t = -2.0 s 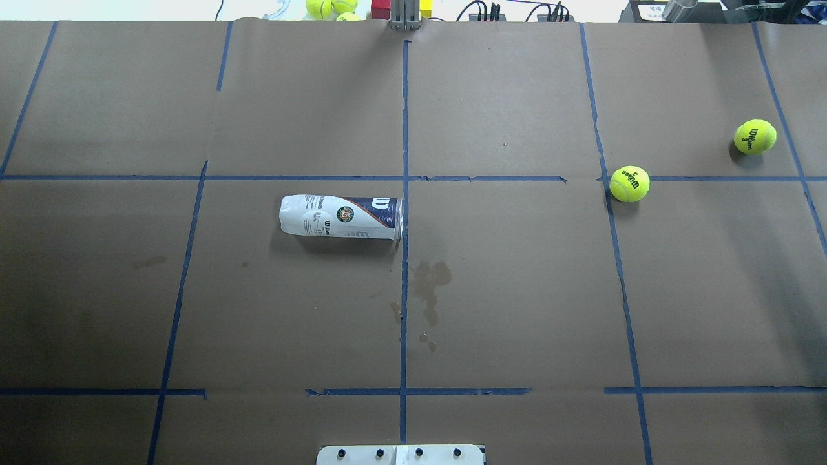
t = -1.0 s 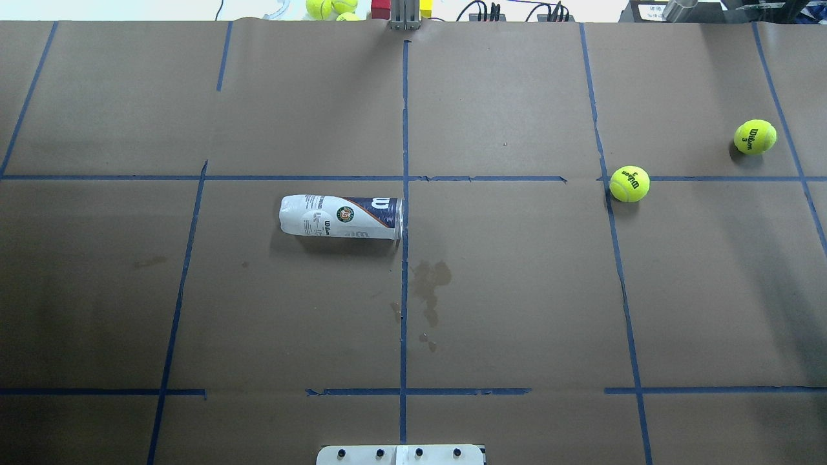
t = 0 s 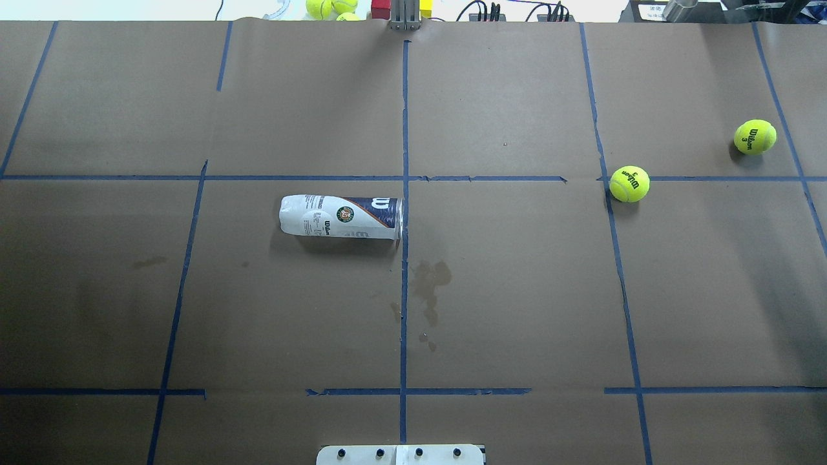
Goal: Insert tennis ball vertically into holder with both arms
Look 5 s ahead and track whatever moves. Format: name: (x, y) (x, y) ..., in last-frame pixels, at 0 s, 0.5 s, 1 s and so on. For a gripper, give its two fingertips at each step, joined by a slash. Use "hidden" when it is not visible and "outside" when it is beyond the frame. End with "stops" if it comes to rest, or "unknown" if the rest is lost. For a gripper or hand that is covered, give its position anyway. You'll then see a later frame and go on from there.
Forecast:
robot's left gripper: outside (2, 109)/(34, 135) (89, 122)/(111, 155) (191, 133)/(209, 170) (247, 125)/(264, 168) (285, 138)/(299, 186) (339, 163)/(348, 213) (361, 167)/(363, 215) (372, 181)/(374, 230) (378, 196)/(382, 244) (385, 198)/(389, 244)
robot's right gripper: outside outside outside outside (826, 160)/outside (814, 167)/outside (808, 169)/outside stops

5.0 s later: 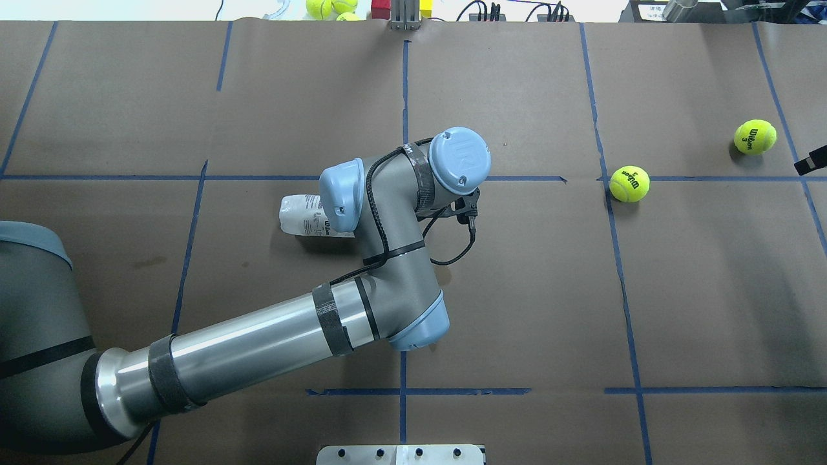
clear tennis ball can: (341, 217) (341, 217) (340, 217) (345, 206) (360, 173) (376, 155) (403, 170) (419, 189) (420, 203) (419, 207) (405, 221)
robot's left gripper: (385, 198)/(389, 244) (386, 200)/(390, 246) (384, 204)/(386, 239) (387, 186)/(389, 220) (393, 146)/(400, 182) (406, 124)/(421, 161) (418, 140)/(434, 178) (426, 162)/(440, 201) (425, 179)/(438, 217) (420, 184)/(434, 222) (404, 196)/(419, 231)
robot's right gripper: (807, 171)/outside (806, 170)/outside (807, 170)/outside (806, 170)/outside (805, 168)/outside (803, 161)/outside (799, 151)/outside (787, 129)/outside (772, 120)/(819, 112) (741, 129)/(790, 123) (715, 142)/(765, 134)

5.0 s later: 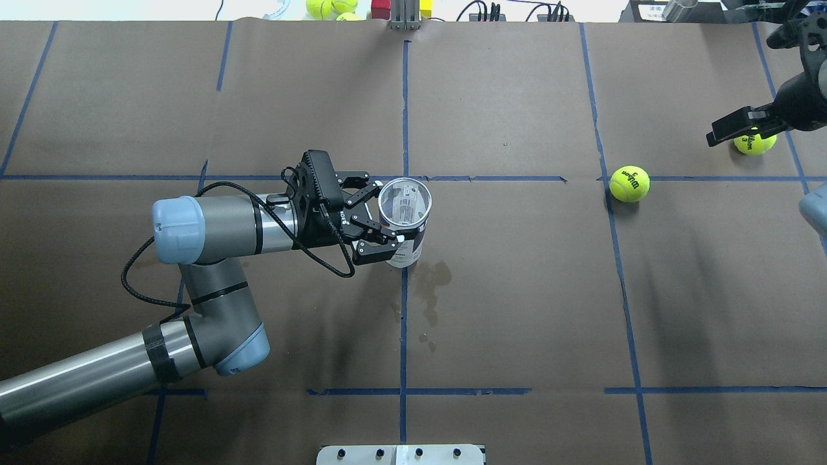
yellow tennis ball: (629, 183) (629, 183) (629, 183) (629, 183) (629, 183) (629, 183) (629, 183) (614, 177) (563, 159) (512, 142) (468, 160)
robot's right gripper: (714, 142)/(764, 134) (675, 136)/(725, 131) (660, 144)/(710, 139) (650, 158)/(699, 151) (631, 177)/(677, 169) (618, 188)/(663, 178) (611, 194)/(654, 185) (615, 183)/(647, 175) (589, 146)/(625, 143) (490, 141)/(531, 150) (406, 161)/(450, 174)

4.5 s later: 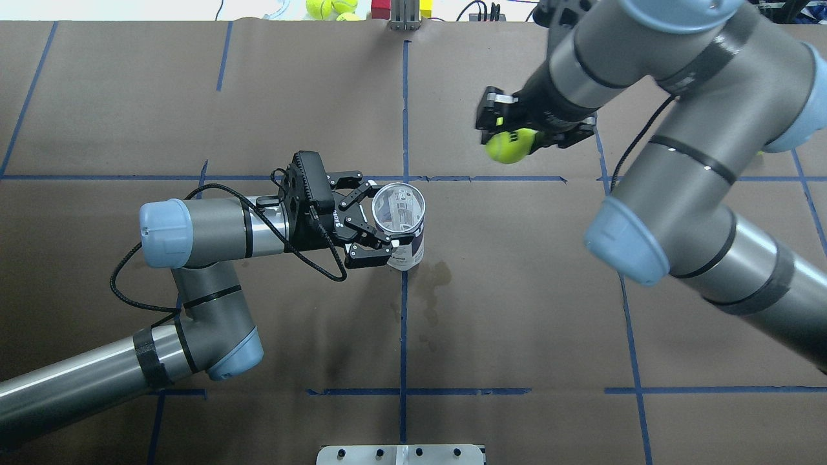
yellow tennis ball: (509, 141) (466, 161) (423, 180) (406, 223) (404, 242) stops
robot's right gripper: (486, 142)/(527, 150) (404, 163)/(448, 175) (384, 182)/(430, 194) (374, 186)/(437, 202) (408, 162)/(470, 180) (551, 127)/(609, 133) (706, 111)/(759, 100) (752, 98)/(800, 86) (755, 118)/(802, 107) (741, 134)/(787, 123) (742, 142)/(788, 130)

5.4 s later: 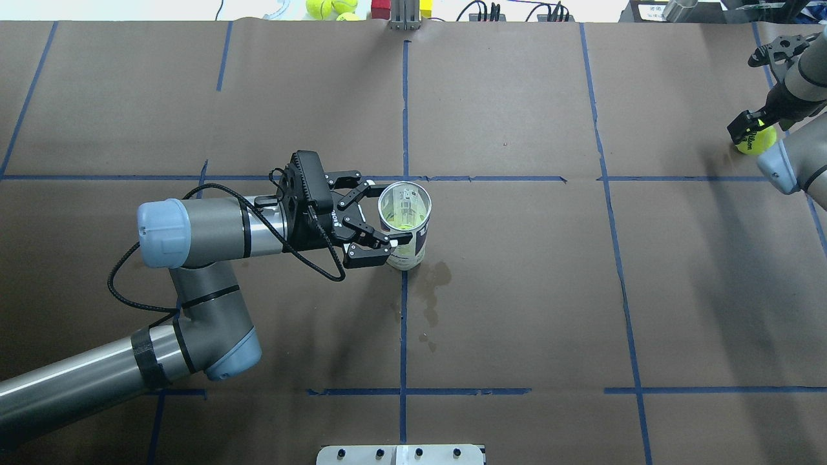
yellow tennis ball: (755, 137) (757, 137) (742, 122) (626, 107) (532, 120) (478, 149) (425, 177) (405, 206) (404, 226) stops
robot's left gripper: (395, 194)/(412, 237) (395, 193)/(412, 236) (395, 193)/(412, 236) (394, 193)/(412, 236) (394, 193)/(411, 235) (394, 193)/(411, 236) (394, 192)/(411, 236) (394, 192)/(411, 236) (382, 181)/(402, 227) (334, 173)/(353, 221) (272, 170)/(292, 217)
robot's right gripper: (742, 142)/(787, 129) (740, 140)/(778, 129) (706, 112)/(737, 106) (573, 96)/(607, 104) (430, 117)/(469, 136) (377, 156)/(417, 176) (385, 172)/(425, 191) (382, 171)/(438, 198) (435, 152)/(490, 179) (527, 121)/(581, 142) (589, 112)/(643, 125)

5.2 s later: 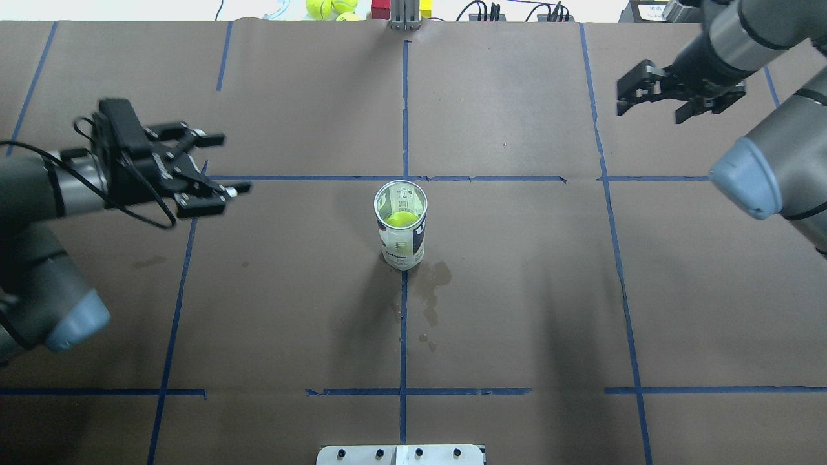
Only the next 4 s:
robot's left gripper: (231, 143)/(255, 187) (113, 72)/(151, 105) outside/(20, 89) outside outside outside outside outside outside
robot's right gripper: (622, 113)/(677, 119) (698, 108)/(751, 101) (761, 115)/(815, 106) (813, 130)/outside outside outside outside outside outside

